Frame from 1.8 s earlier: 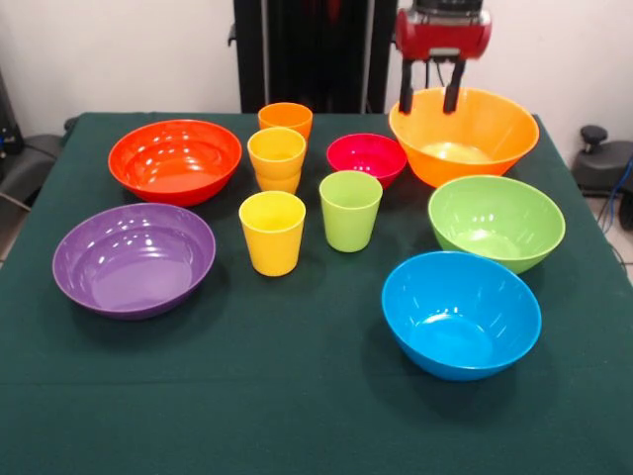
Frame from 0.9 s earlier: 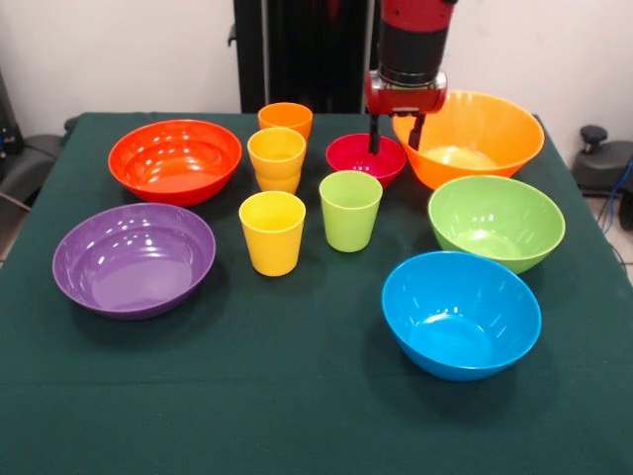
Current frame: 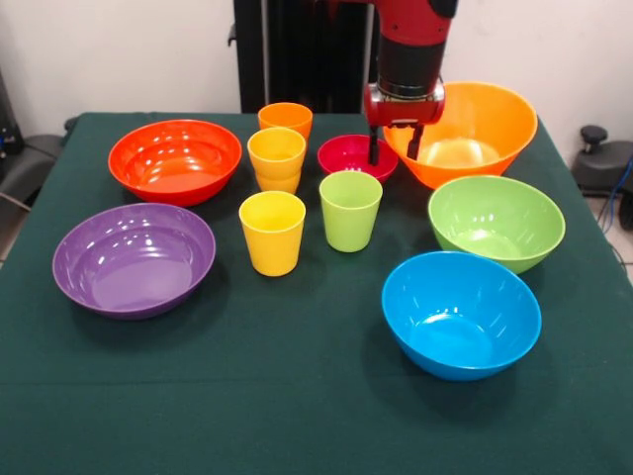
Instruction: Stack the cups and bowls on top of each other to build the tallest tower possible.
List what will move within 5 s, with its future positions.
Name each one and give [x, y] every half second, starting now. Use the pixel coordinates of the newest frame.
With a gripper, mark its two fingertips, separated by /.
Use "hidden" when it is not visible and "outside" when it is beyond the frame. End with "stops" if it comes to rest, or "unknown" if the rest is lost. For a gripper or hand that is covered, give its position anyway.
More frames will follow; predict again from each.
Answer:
large orange bowl: [460, 135] [459, 135] [465, 139] [472, 142] [479, 140] stops
small pink bowl: [358, 163] [357, 163] [363, 162] [369, 159] [377, 158] stops
gripper: [411, 165]/[383, 166] [411, 166]/[383, 167] [413, 167]/[386, 168] [429, 163]/[401, 165] [438, 161]/[410, 162] [442, 160]/[414, 161] [441, 158]/[411, 157] [438, 149]/[407, 148] [459, 140]/[429, 140] [475, 119]/[447, 118] [475, 96]/[447, 92]

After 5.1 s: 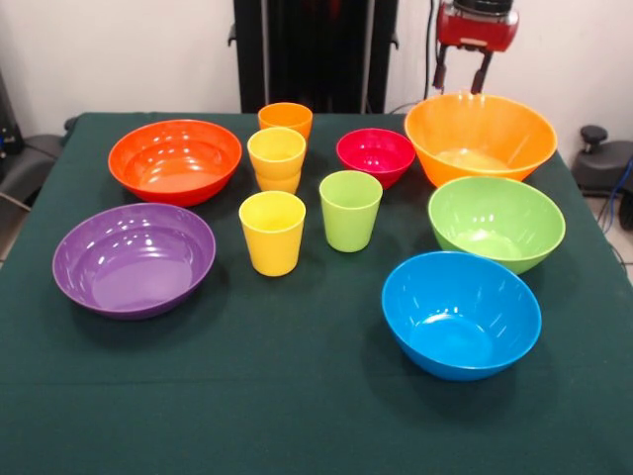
large orange bowl: [480, 142] [480, 142] [480, 142] [478, 139] [473, 130] [471, 127] [487, 140] [511, 146] stops
gripper: [475, 93]/[446, 88] [458, 73]/[431, 66] [442, 86]/[416, 78] [428, 97]/[402, 89] [409, 110]/[386, 101] [408, 114]/[384, 105] [428, 111]/[403, 103] [443, 109]/[417, 102] [445, 109]/[419, 103] [454, 106]/[428, 100] [463, 93]/[436, 87]

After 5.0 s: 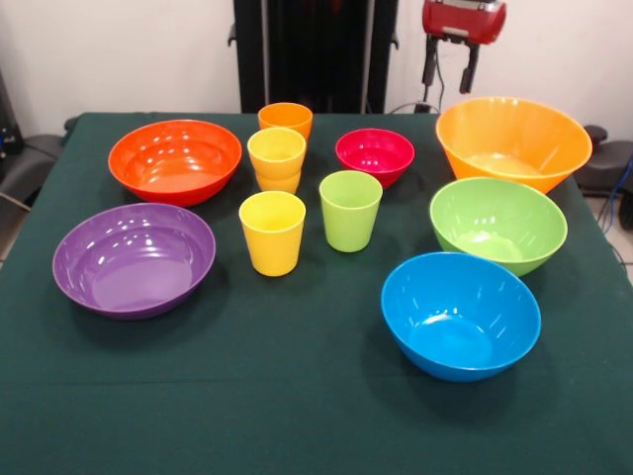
gripper: [463, 93]/[436, 87] [454, 99]/[428, 92] [446, 108]/[421, 101] [454, 107]/[428, 100] [463, 106]/[437, 100] [468, 106]/[442, 100] [468, 107]/[442, 101] [471, 108]/[445, 101] [478, 112]/[452, 105] [479, 133]/[453, 126] [468, 161]/[443, 155]

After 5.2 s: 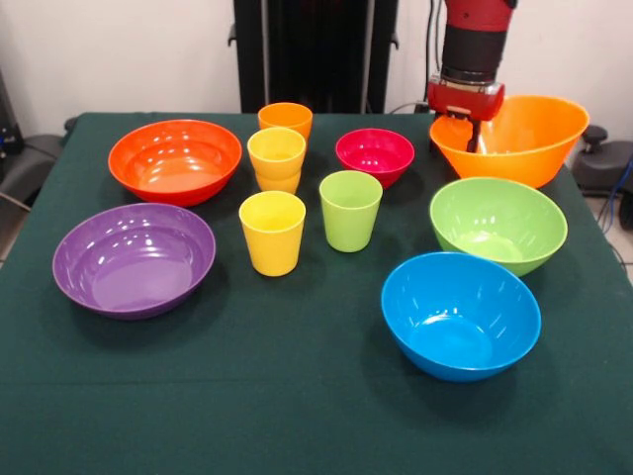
large orange bowl: [509, 142] [510, 142] [511, 142] [511, 142] [511, 144] [513, 146] [518, 150] [526, 161] [534, 160] [560, 132] [573, 101]
green bowl: [497, 228] [497, 228] [497, 228] [497, 228] [497, 228] [497, 228] [497, 230] [498, 242] [498, 246] stops
blue bowl: [461, 317] [461, 317] [461, 317] [461, 317] [461, 317] [461, 317] [460, 319] [455, 334] [453, 338] stops
gripper: [468, 162]/[442, 156] [467, 161]/[443, 156] [467, 161]/[443, 156] [467, 161]/[443, 157] [468, 167]/[441, 163] [468, 168]/[441, 163] [467, 166]/[444, 161] [466, 167]/[454, 165] [477, 157]/[469, 156] [497, 116]/[497, 116] [505, 89]/[505, 89]

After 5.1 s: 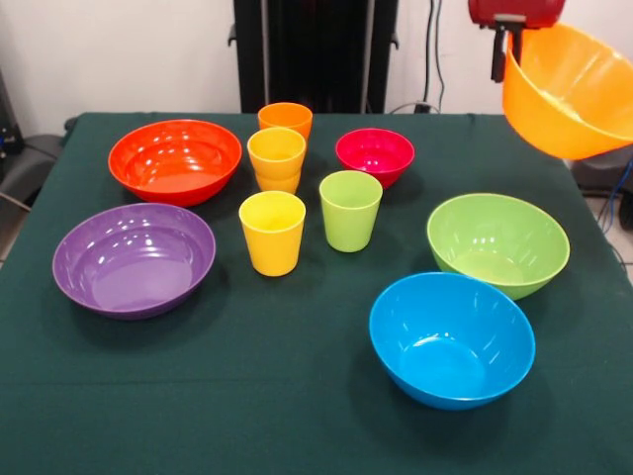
large orange bowl: [577, 92] [586, 68] [594, 69] [596, 104] [573, 145] [553, 168] [547, 184] [544, 202] [537, 208] [524, 211] [521, 211]
green bowl: [497, 247] [497, 247] [497, 247] [497, 247] [497, 247] [497, 247] [502, 245] [512, 240] [514, 241] [508, 243] [507, 245]
gripper: [509, 82]/[509, 82] [513, 50]/[513, 50] [519, 54]/[519, 54] [523, 102]/[523, 102] [496, 139]/[496, 139] [473, 161]/[473, 161] [468, 174]/[468, 174] [466, 197]/[466, 197] [467, 205]/[458, 203] [476, 212]/[441, 206] [478, 207]/[442, 202]

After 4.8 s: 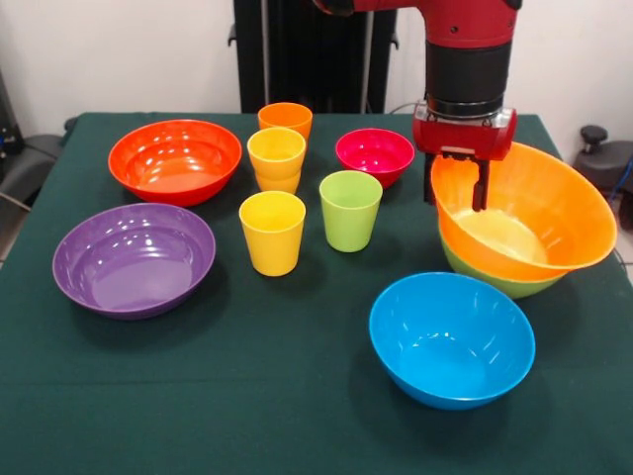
gripper: [476, 210]/[441, 205] [483, 186]/[445, 182] [495, 139]/[452, 137] [519, 104]/[473, 104] [483, 72]/[438, 73] [426, 67]/[383, 65] [435, 133]/[389, 130] [442, 171]/[397, 168] [370, 115]/[325, 113] [284, 84]/[241, 82] [255, 172]/[212, 170]

